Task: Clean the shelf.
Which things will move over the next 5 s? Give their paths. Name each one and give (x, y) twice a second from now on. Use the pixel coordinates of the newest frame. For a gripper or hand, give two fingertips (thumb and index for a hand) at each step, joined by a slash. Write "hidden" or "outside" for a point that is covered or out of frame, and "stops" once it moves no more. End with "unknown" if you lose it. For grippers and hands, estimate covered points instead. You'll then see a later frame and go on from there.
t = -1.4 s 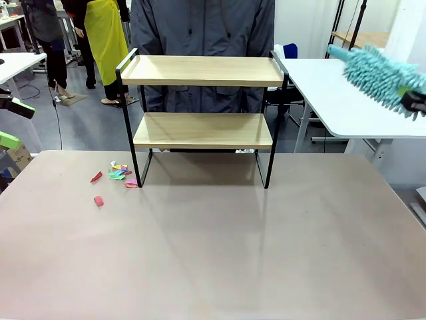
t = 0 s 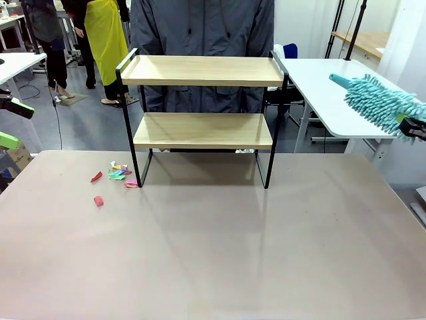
human hand: outside outside (348, 79)/(336, 94) (365, 75)/(342, 94) (365, 73)/(342, 94) (364, 72)/(342, 93) (363, 72)/(341, 93) (363, 73)/(341, 94) (367, 76)/(344, 96) (371, 78)/(348, 99) outside
robot's right gripper: (403, 117)/(399, 116) (404, 117)/(399, 117) (404, 117)/(399, 116) (407, 117)/(397, 116) (415, 120)/(393, 116) outside/(417, 83) outside outside outside stops

